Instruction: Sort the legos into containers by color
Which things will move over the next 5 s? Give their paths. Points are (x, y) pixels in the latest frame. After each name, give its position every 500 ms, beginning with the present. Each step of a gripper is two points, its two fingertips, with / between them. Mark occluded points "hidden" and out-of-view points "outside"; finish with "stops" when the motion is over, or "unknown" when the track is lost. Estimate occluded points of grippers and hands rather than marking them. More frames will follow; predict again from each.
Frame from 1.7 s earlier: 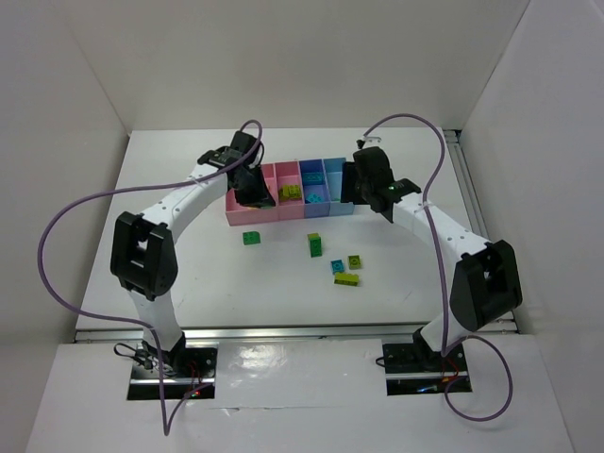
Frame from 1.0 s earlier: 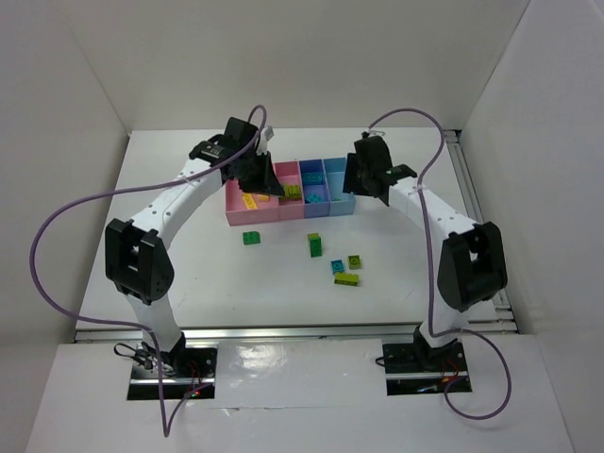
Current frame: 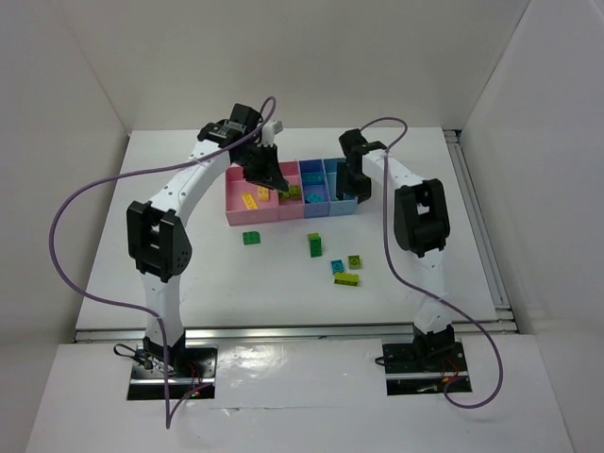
small green brick: (284, 190) (282, 189) (281, 189) (281, 189) (281, 189) (281, 190) (281, 191) (280, 195) (291, 190) (321, 190) (329, 196)
robot's left gripper: (276, 188)/(277, 188) (272, 187)/(274, 187) (273, 187)/(274, 187) (273, 187)/(275, 187) (273, 188)/(275, 188) (273, 188)/(275, 188) (273, 189)/(275, 189) (273, 194)/(275, 194) (280, 192)/(281, 192) (320, 191)/(321, 191) (329, 184)/(342, 183)
robot's right gripper: (342, 201)/(358, 202) (335, 190)/(353, 192) (342, 196)/(360, 198) (333, 203)/(351, 204) (332, 184)/(349, 186) (337, 193)/(353, 194) (334, 205)/(344, 205) (328, 187)/(346, 188) (336, 188)/(358, 190) (352, 184)/(378, 190) (364, 181)/(391, 189)

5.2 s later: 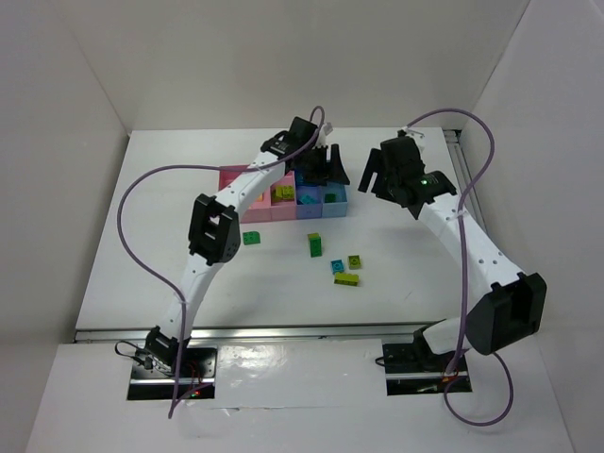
small lime square brick: (354, 261) (354, 261) (354, 260) (354, 242) hidden hidden hidden (287, 186) stops
wide green brick: (251, 238) (251, 238) (251, 238) (251, 238) (251, 238) (251, 238) (251, 238) (258, 240) (276, 246) (287, 250) (287, 250)
small lime square brick: (313, 238) (313, 238) (313, 238) (313, 238) (313, 238) (313, 238) (313, 238) (313, 238) (313, 238) (314, 234) (316, 223)
long green brick: (315, 246) (315, 246) (315, 246) (315, 246) (315, 246) (315, 246) (315, 246) (315, 246) (315, 246) (318, 242) (324, 231)
small green brick: (315, 249) (315, 249) (315, 249) (315, 249) (315, 249) (315, 249) (315, 249) (315, 249) (315, 249) (317, 245) (322, 232)
robot's left gripper: (327, 185)/(345, 183) (301, 177)/(318, 177) (264, 201)/(281, 200) (258, 195)/(277, 194) (214, 232)/(234, 225) (217, 243)/(244, 237) (232, 241)/(257, 236) (266, 243)/(288, 244) (258, 227)/(280, 226) (252, 224)/(273, 221) (268, 227)/(283, 227)
robot's right gripper: (366, 184)/(394, 193) (355, 230)/(381, 236) (348, 260)/(368, 262) (349, 242)/(360, 243) (293, 179)/(303, 178) (275, 179)/(295, 177) (306, 187)/(326, 186) (316, 196)/(335, 195) (314, 232)/(339, 228) (312, 242)/(324, 240) (317, 230)/(326, 228)

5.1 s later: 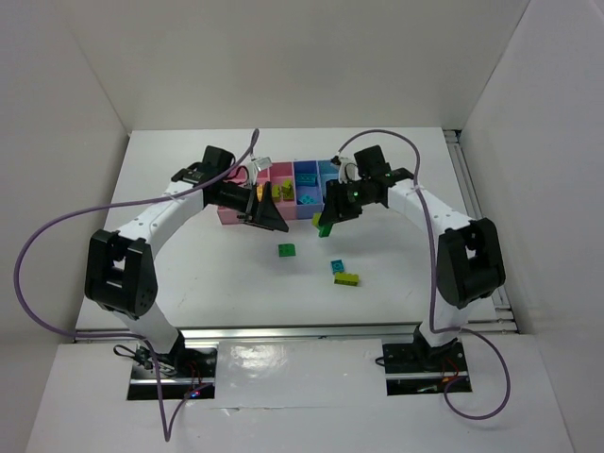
small lime square brick: (317, 220) (307, 225) (302, 227) (302, 227) (303, 226) hidden hidden hidden hidden hidden (278, 179)
long green brick: (326, 228) (317, 234) (311, 237) (311, 238) (311, 236) (315, 228) (320, 219) (318, 217) (313, 218) (310, 218) (316, 218)
small green brick: (324, 229) (315, 234) (309, 236) (309, 237) (309, 236) (314, 228) (318, 219) (315, 216) (310, 218) (308, 218) (314, 217)
robot's left gripper: (275, 228)/(285, 229) (288, 233)/(293, 234) (299, 234)/(301, 233) (304, 234)/(302, 232) (305, 235)/(304, 235) (288, 220)/(287, 219) (286, 181)/(291, 179) (281, 191)/(296, 185) (300, 208)/(302, 204) (308, 214)/(307, 213) (306, 213)/(306, 213)
robot's right gripper: (319, 223)/(327, 222) (309, 229)/(312, 229) (308, 230)/(311, 230) (306, 231)/(309, 231) (305, 231)/(308, 232) (310, 235)/(313, 235) (317, 211)/(324, 212) (316, 208)/(324, 209) (309, 210)/(313, 210) stops

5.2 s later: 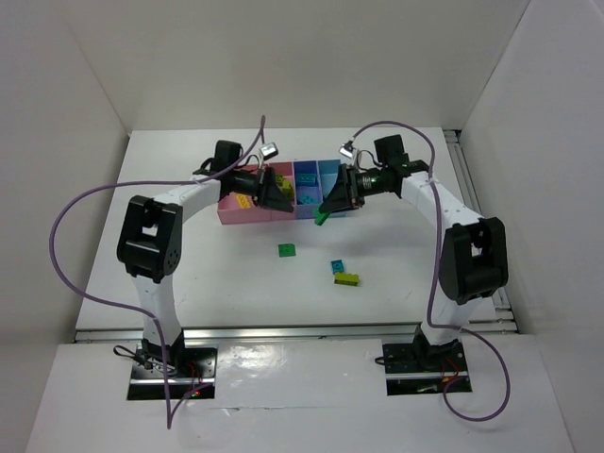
wide green brick: (287, 250) (287, 250) (287, 250) (287, 250) (287, 250) hidden hidden hidden hidden (327, 177) (327, 177)
long green brick: (322, 217) (328, 223) (329, 243) stops
small green brick: (319, 216) (325, 221) (326, 244) stops
robot's left gripper: (293, 211)/(293, 211) (293, 207)/(293, 207) (293, 213)/(293, 213) (278, 219)/(278, 219) (226, 212)/(226, 212) (226, 212)/(226, 212) (228, 213)/(228, 213) (227, 212)/(227, 212) (226, 211)/(226, 211) (227, 212)/(227, 212) (233, 214)/(233, 214)
robot's right gripper: (319, 210)/(323, 211) (325, 216)/(330, 218) (325, 231)/(343, 235) (306, 244)/(326, 238) (289, 256)/(304, 241) (283, 248)/(294, 236) (282, 242)/(290, 234) (321, 181)/(332, 178) (326, 183)/(344, 181) (314, 245)/(338, 236) (319, 245)/(329, 241)

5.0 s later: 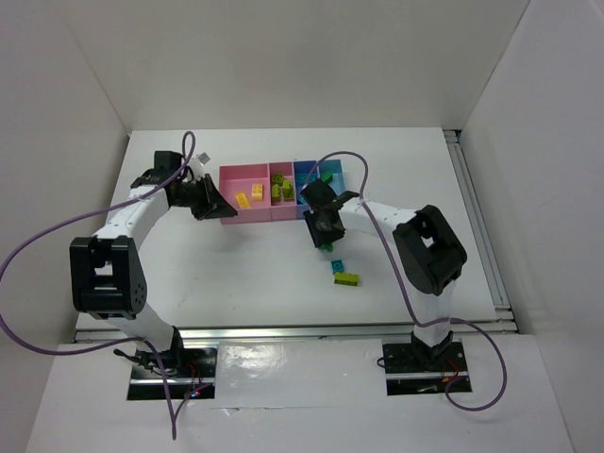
long green brick: (327, 243) (322, 235) (307, 251) (309, 253) (310, 253) (309, 253) (307, 242) (303, 222) (300, 221) (301, 219) (310, 207)
small green brick: (325, 244) (321, 237) (305, 254) (306, 254) (307, 254) (307, 253) (304, 243) (300, 224) (297, 223) (297, 221) (292, 219)
robot's left gripper: (233, 214)/(233, 214) (248, 220)/(252, 218) (251, 221)/(254, 219) (250, 222)/(254, 219) (251, 221)/(254, 219) (252, 222)/(255, 220) (251, 222)/(262, 215) (277, 232)/(285, 223) (290, 232)/(297, 225) (297, 225)/(300, 222) (296, 221)/(297, 219)
robot's right gripper: (319, 245)/(329, 241) (312, 237)/(321, 233) (298, 251)/(313, 243) (308, 254)/(321, 247) (316, 256)/(323, 252) (316, 264)/(324, 258) (315, 250)/(318, 248) (309, 234)/(313, 232) (305, 233)/(309, 231) (305, 231)/(308, 229) (306, 226)/(309, 225)

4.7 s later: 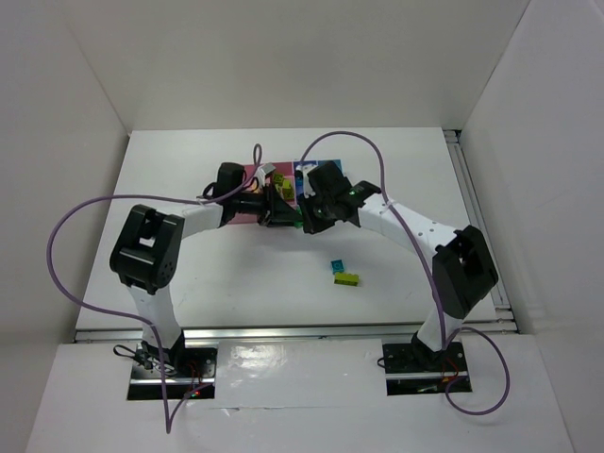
long green brick: (301, 218) (314, 202) (323, 183) (329, 187) (331, 191) (331, 191) (331, 191) (331, 191) hidden (331, 191) hidden
small green brick: (297, 221) (289, 218) (286, 207) (305, 188) (328, 184) (335, 191) hidden (335, 191) hidden (335, 191) hidden
small teal square brick: (337, 266) (337, 266) (337, 266) (337, 266) (337, 266) (337, 266) (337, 266) (335, 260) (322, 229) (304, 191) (303, 190)
robot's left gripper: (298, 224)/(299, 222) (290, 220)/(292, 218) (283, 208)/(285, 206) (298, 186)/(301, 185) (325, 183)/(329, 182) (328, 181)/(342, 175) (283, 146)/(296, 137) (262, 162)/(274, 152) (255, 162)/(267, 152) (245, 170)/(258, 160) (246, 174)/(258, 164)
robot's right gripper: (305, 230)/(309, 228) (310, 217)/(313, 217) (323, 188)/(326, 188) (325, 183)/(341, 183) (376, 171)/(399, 178) (367, 196)/(392, 201) (317, 253)/(344, 248) (330, 267)/(339, 265) (313, 216)/(324, 214) (303, 183)/(324, 180) (334, 236)/(363, 235)

